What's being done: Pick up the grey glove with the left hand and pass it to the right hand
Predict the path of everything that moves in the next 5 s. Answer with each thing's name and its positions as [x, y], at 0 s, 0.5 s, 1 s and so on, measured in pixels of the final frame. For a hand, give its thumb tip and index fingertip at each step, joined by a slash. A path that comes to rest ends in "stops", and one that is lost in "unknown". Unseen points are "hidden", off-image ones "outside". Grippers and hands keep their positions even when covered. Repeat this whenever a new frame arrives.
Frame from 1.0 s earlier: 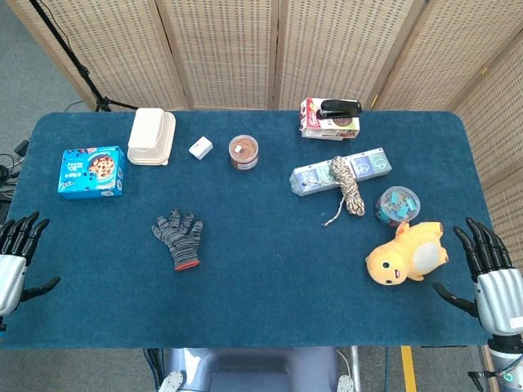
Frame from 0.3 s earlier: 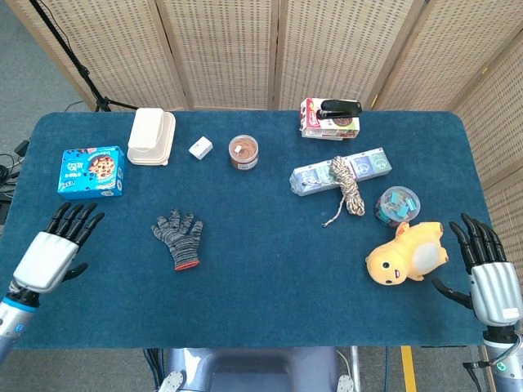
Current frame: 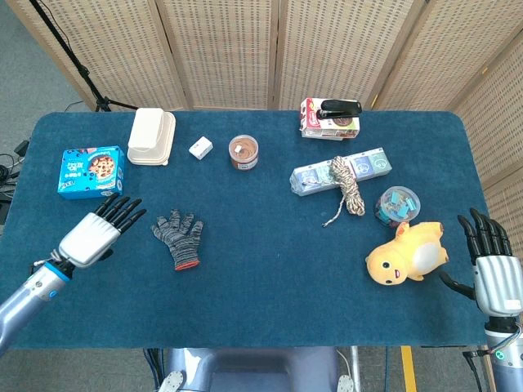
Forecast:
grey knit glove with red cuff: [180, 238] [180, 238] [181, 238] [183, 237] [186, 234] [206, 227] [239, 210] [264, 213] [275, 225] [281, 225] [282, 225]
left robot hand: [113, 252]/[146, 210] [150, 244]/[184, 215] [169, 242]/[193, 223] [172, 239]/[188, 225] [176, 236]/[187, 224] [195, 230]/[204, 217] [226, 213]/[235, 199] [252, 215]/[259, 202] [261, 226]/[269, 212] [268, 226]/[274, 213] [269, 227]/[275, 213]
right robot hand: [440, 274]/[458, 216] [442, 269]/[462, 213] [440, 270]/[458, 214] [438, 274]/[453, 217] [430, 281]/[440, 223] [411, 298]/[403, 243] [372, 307]/[347, 258] [324, 327]/[292, 284] [317, 310]/[282, 274] [320, 296]/[286, 261] [319, 292]/[285, 257]

